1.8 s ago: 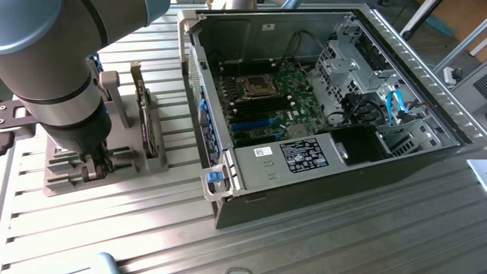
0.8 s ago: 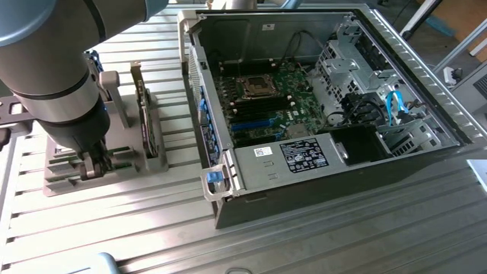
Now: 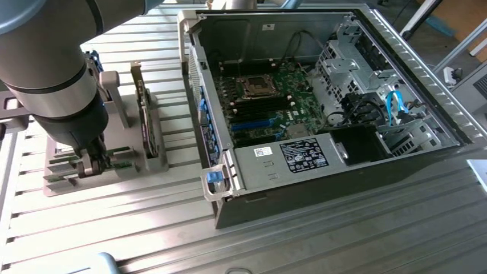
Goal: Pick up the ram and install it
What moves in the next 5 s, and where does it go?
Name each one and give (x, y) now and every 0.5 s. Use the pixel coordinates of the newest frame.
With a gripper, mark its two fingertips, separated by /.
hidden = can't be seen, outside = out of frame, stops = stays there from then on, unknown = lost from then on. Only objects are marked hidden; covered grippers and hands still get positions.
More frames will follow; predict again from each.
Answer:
green RAM stick: (88, 170) (86, 169) (85, 168) (83, 166) (80, 163) (76, 158) (72, 154) (67, 149) (63, 144) (58, 139) (52, 134)
gripper: (103, 163)/(103, 164) (102, 162)/(102, 163) (100, 160)/(100, 161) (99, 158)/(99, 160) (97, 155)/(97, 156) (94, 151)/(95, 152) (91, 145)/(91, 146) (87, 139)/(87, 140) (84, 135)/(84, 136) (81, 129)/(81, 130) (77, 123)/(77, 124)

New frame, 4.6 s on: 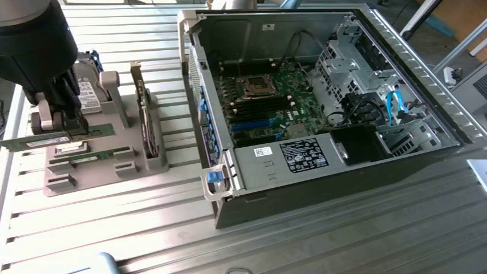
green RAM stick: (57, 138) (51, 133) (43, 126) (34, 117) (27, 110) (25, 106) (27, 105) (43, 102) (68, 99) (93, 96) (118, 93)
gripper: (80, 128)/(80, 129) (76, 121)/(76, 123) (71, 114)/(71, 116) (65, 105)/(65, 106) (59, 96)/(59, 97) (57, 92)/(57, 94) (57, 92)/(56, 94) (73, 91)/(73, 92) (106, 87)/(106, 88) (124, 84)/(125, 86) (147, 81)/(148, 83)

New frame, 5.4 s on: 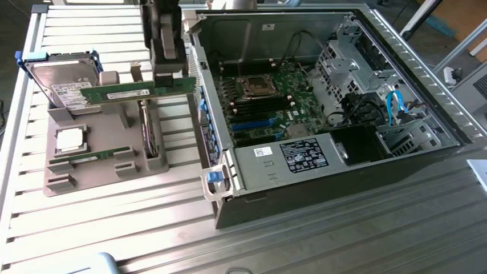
green RAM stick: (139, 91) (166, 87) (194, 82) (219, 79) (234, 77) (250, 75) (263, 74) (267, 74) (272, 74) (276, 74) (291, 73)
gripper: (161, 80)/(161, 81) (191, 76)/(191, 77) (221, 72)/(221, 73) (242, 69)/(243, 71) (257, 68)/(258, 69) (274, 65)/(275, 66) (282, 64)/(283, 65) (291, 64)/(292, 65) (294, 64)/(294, 65) (296, 64)/(297, 65) (312, 62)/(313, 64)

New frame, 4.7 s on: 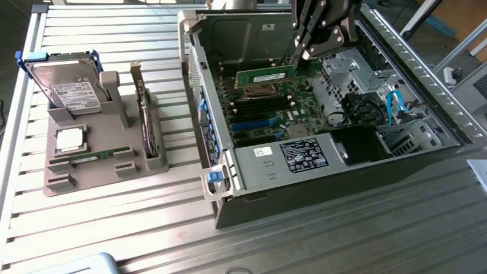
green RAM stick: (278, 74) (299, 72) (310, 69) (312, 66) (307, 59) (302, 57) (299, 57) (296, 58) (294, 61) stops
gripper: (301, 63)/(301, 65) (318, 62)/(319, 63) (334, 61)/(335, 62) (331, 56)/(332, 57) (325, 48)/(326, 49) (321, 44)/(322, 45) (318, 41)/(318, 42) (314, 49)/(314, 50) (311, 53)/(311, 54) stops

